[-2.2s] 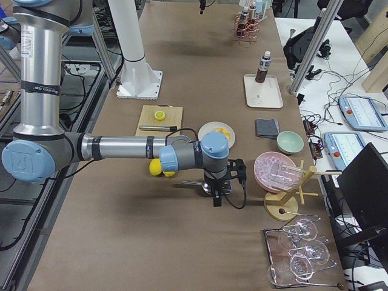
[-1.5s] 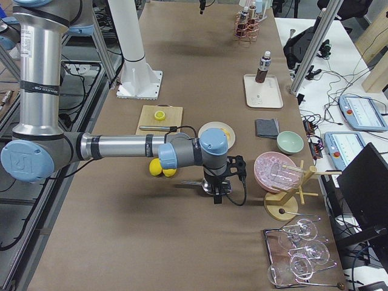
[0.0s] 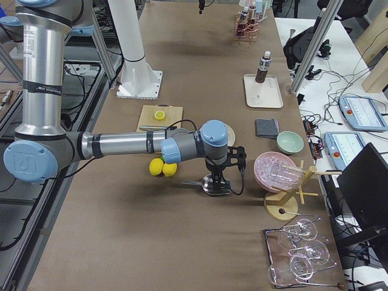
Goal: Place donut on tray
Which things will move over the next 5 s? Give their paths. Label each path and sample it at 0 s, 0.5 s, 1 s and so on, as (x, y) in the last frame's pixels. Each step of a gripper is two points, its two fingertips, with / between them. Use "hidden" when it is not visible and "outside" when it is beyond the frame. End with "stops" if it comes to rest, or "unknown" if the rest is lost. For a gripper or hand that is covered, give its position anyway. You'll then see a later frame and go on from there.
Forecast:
round white plate: (216, 136) (216, 136) (216, 136) (216, 136) (216, 136) (216, 136) (216, 135) (226, 121) (238, 106) (250, 94) (262, 88)
yellow glazed donut: (221, 135) (221, 135) (221, 135) (221, 135) (221, 135) (221, 135) (221, 133) (231, 120) (241, 106) (253, 94) (266, 89)
robot's right gripper: (217, 167)/(218, 187) (220, 150)/(219, 167) (217, 145)/(215, 161) (216, 144)/(213, 159) (214, 145)/(211, 158) (212, 147)/(210, 155) (211, 149)/(211, 150) (213, 137)/(212, 138) (224, 123)/(224, 124) (243, 102)/(242, 102) (253, 95)/(252, 95)

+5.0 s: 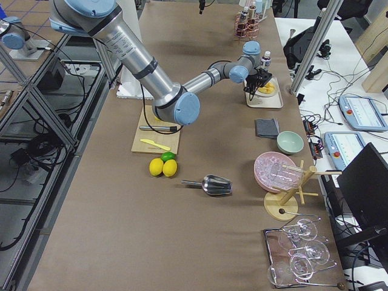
robot's right gripper: (253, 94)/(253, 95) (256, 95)/(256, 96) (255, 97)/(255, 97) (256, 96)/(253, 98) (258, 90)/(250, 100) (253, 99)/(247, 110) (244, 122)/(240, 135) (231, 153)/(231, 170) (220, 179)/(222, 199) (213, 190)/(214, 211) (212, 192)/(213, 213)

